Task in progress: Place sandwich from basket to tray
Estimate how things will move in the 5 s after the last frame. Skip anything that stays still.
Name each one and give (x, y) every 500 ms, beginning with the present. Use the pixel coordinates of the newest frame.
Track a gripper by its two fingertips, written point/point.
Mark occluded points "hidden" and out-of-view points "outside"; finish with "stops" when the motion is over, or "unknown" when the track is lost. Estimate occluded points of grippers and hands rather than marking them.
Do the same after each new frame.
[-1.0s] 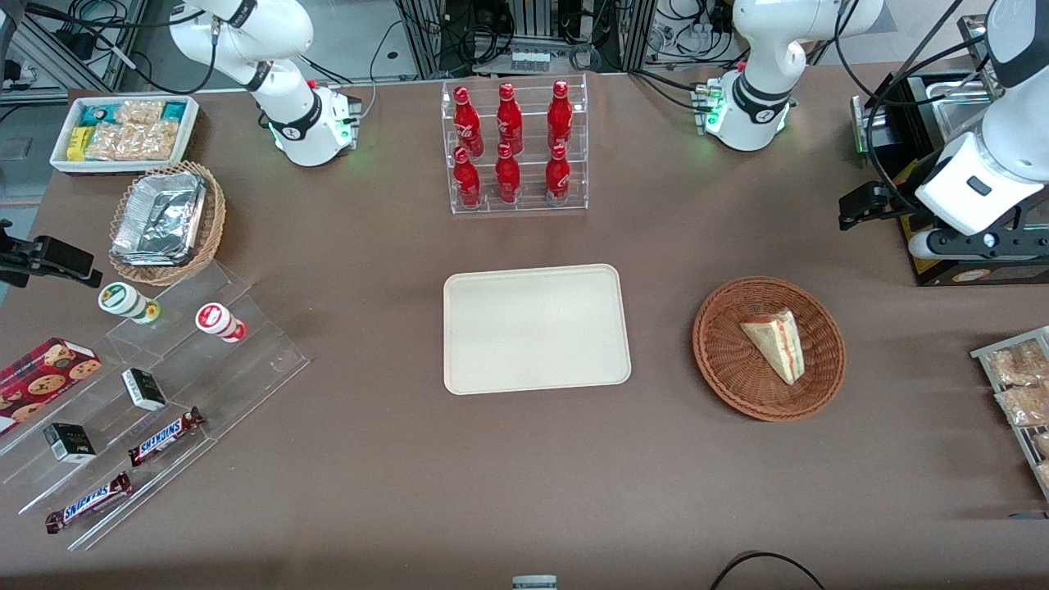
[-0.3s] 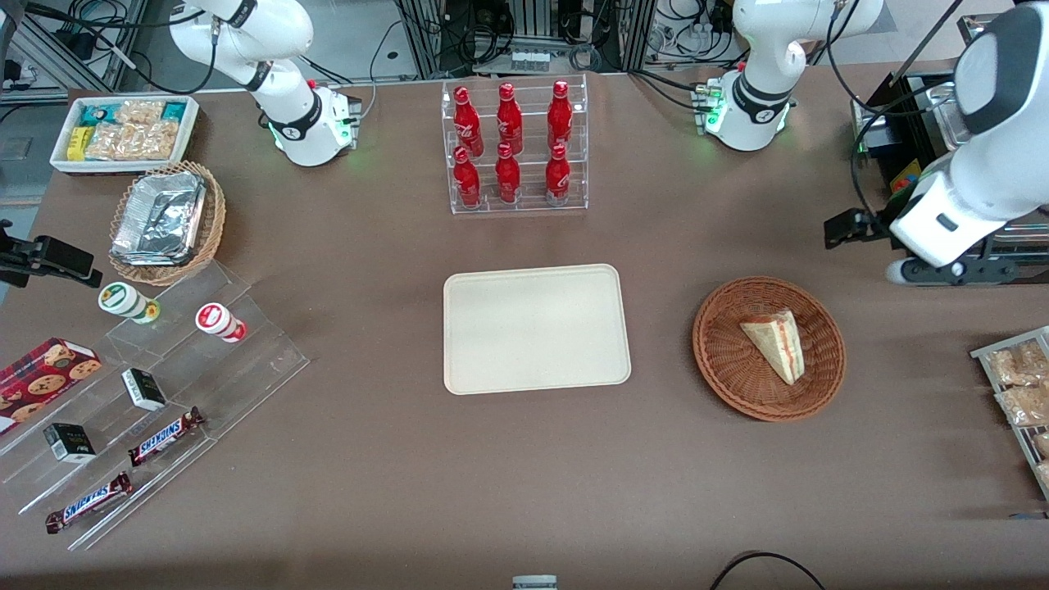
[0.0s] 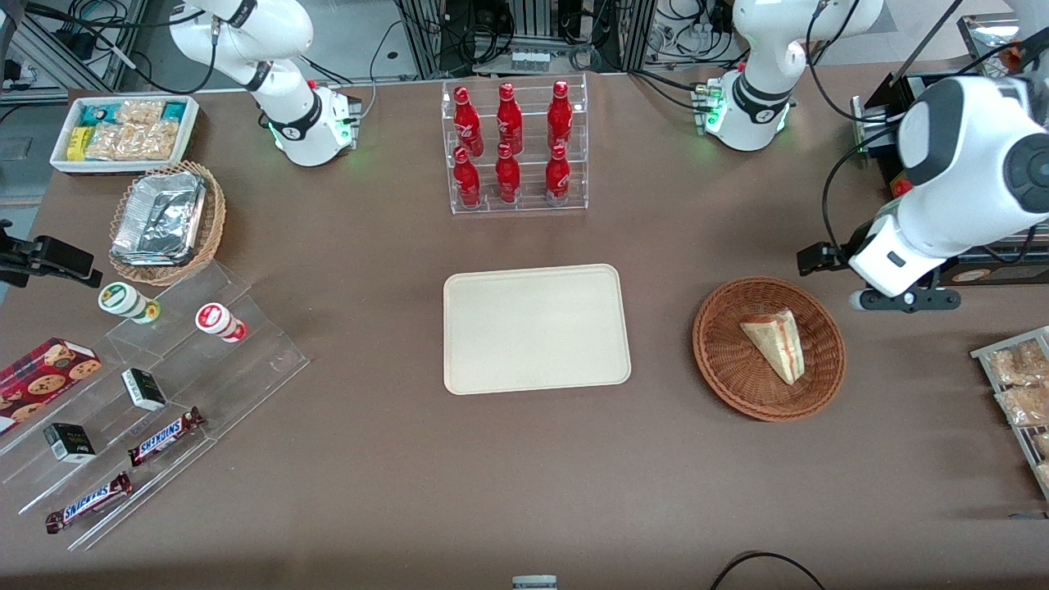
triangular sandwich: (777, 344) (777, 344) (777, 344) (777, 344) (777, 344) (777, 344) (759, 343) (709, 342) (630, 338) (559, 335) (537, 334)
gripper: (808, 268)/(865, 266) (786, 289)/(837, 288) (785, 308)/(833, 299) (784, 331)/(818, 304) (774, 336)/(806, 309) (772, 335)/(795, 314) (778, 327)/(789, 319) (724, 321)/(732, 318) (633, 310)/(642, 308) (546, 314)/(554, 312) (535, 312)/(543, 310)

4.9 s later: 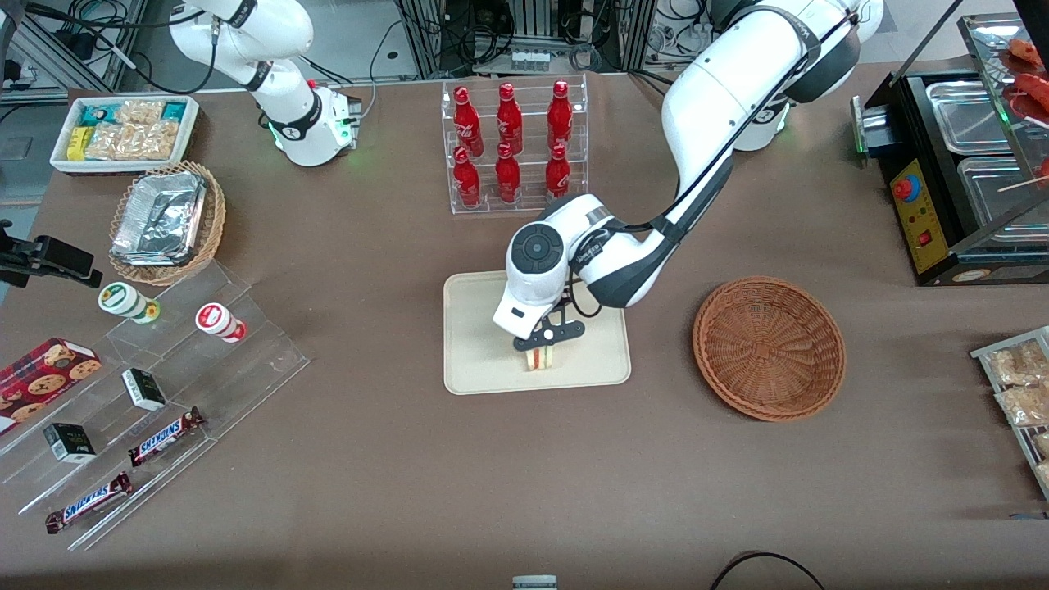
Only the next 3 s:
gripper: (537, 315)/(544, 312) (536, 307)/(543, 305) (527, 316)/(553, 308) (537, 318)/(582, 301) (620, 348)/(671, 331) (717, 331)/(775, 323) (801, 265)/(865, 269)

